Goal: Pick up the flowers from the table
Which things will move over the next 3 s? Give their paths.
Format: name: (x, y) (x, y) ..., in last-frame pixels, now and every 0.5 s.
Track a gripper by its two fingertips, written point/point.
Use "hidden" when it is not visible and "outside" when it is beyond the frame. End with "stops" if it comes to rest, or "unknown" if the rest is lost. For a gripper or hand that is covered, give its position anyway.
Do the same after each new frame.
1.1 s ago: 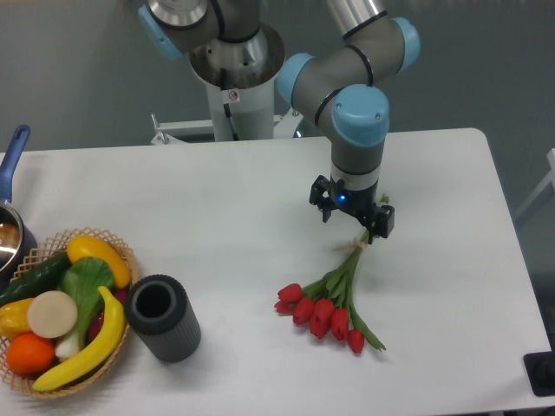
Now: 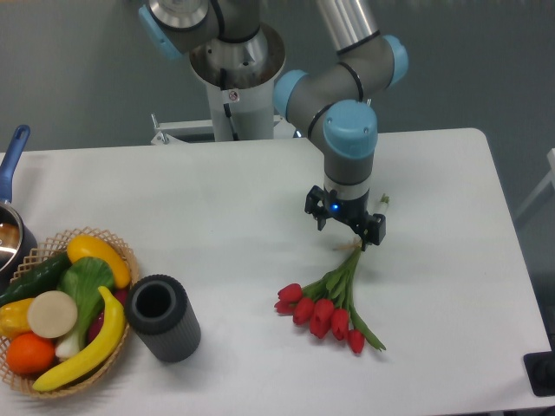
bouquet of red tulips: (335, 295) (335, 295) (335, 295) (333, 293) (337, 286) (360, 274) (373, 268)
gripper: (364, 246)/(324, 227) (363, 256)/(324, 236) (366, 269)/(327, 249) (349, 270)/(336, 262) (350, 260)/(350, 260) (378, 243)/(378, 243) (390, 233)/(390, 233)

